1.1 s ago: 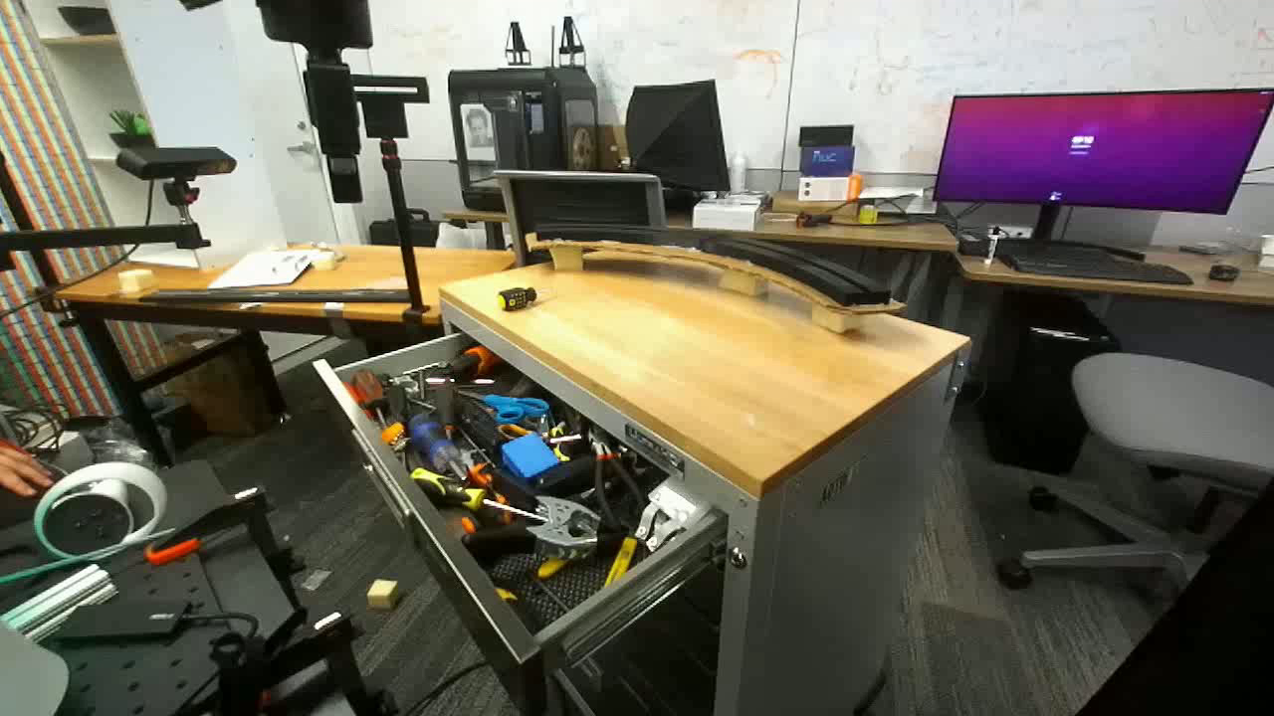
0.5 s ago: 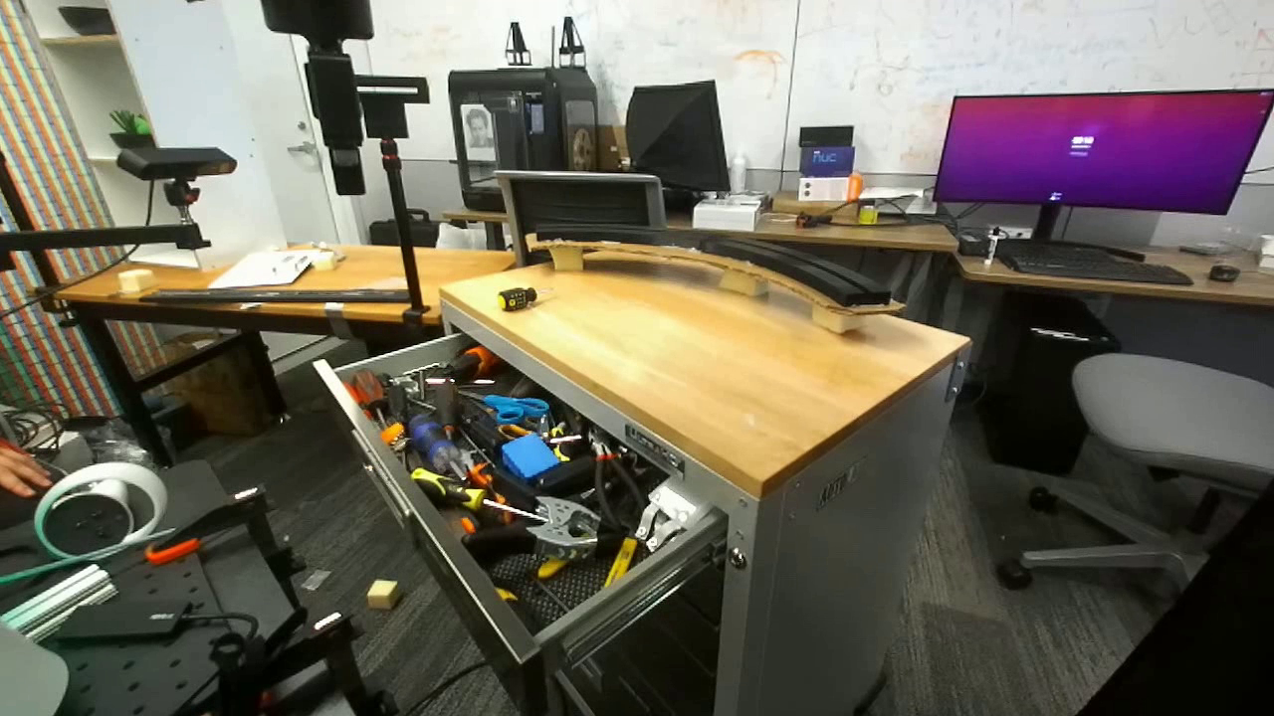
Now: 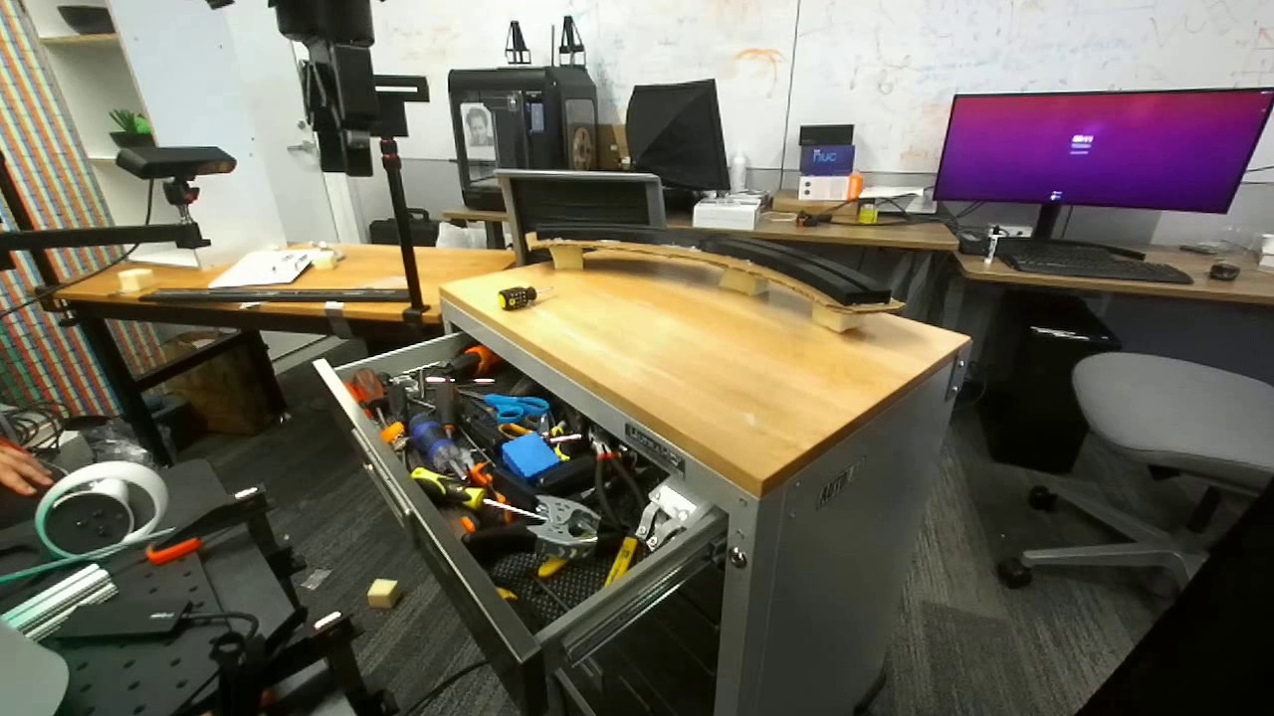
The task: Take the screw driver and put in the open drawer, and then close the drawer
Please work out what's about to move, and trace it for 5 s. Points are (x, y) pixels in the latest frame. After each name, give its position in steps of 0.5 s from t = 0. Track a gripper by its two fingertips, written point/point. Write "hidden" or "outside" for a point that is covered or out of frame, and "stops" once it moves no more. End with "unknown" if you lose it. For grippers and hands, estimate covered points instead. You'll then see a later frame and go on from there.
stubby black and yellow screwdriver: (517, 298) (517, 298) (517, 298) (518, 298) (519, 298) (520, 300) (491, 307) (472, 331) (469, 365) (466, 399) (469, 404)
gripper: (363, 178)/(339, 175) (437, 187)/(397, 193) (513, 251)/(471, 252) (540, 279)/(498, 277) (544, 296)/(503, 293) (535, 308)/(514, 306) (507, 315)/(489, 314) (471, 322)/(449, 322) (481, 325)/(436, 327) (462, 383)/(406, 379) (391, 453)/(357, 427)

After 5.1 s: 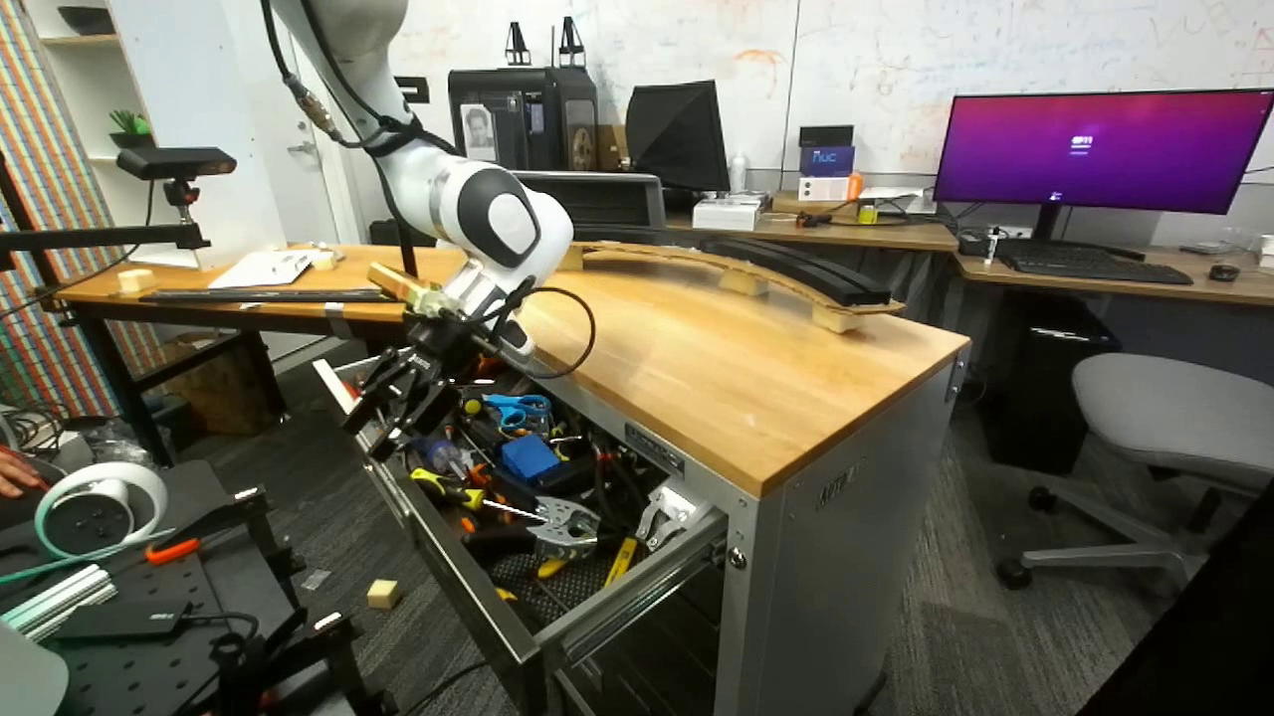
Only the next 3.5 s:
wide metal tool drawer: (506, 471) (506, 471) (537, 455) (572, 438) (604, 422) (628, 410) (645, 402) (645, 402)
gripper: (378, 460)/(350, 434) (339, 480)/(333, 469) (369, 473)/(368, 472) (438, 437)/(436, 437) (485, 410)/(483, 411) (517, 414)/(515, 416) (534, 411)/(531, 413) (546, 346)/(519, 358)

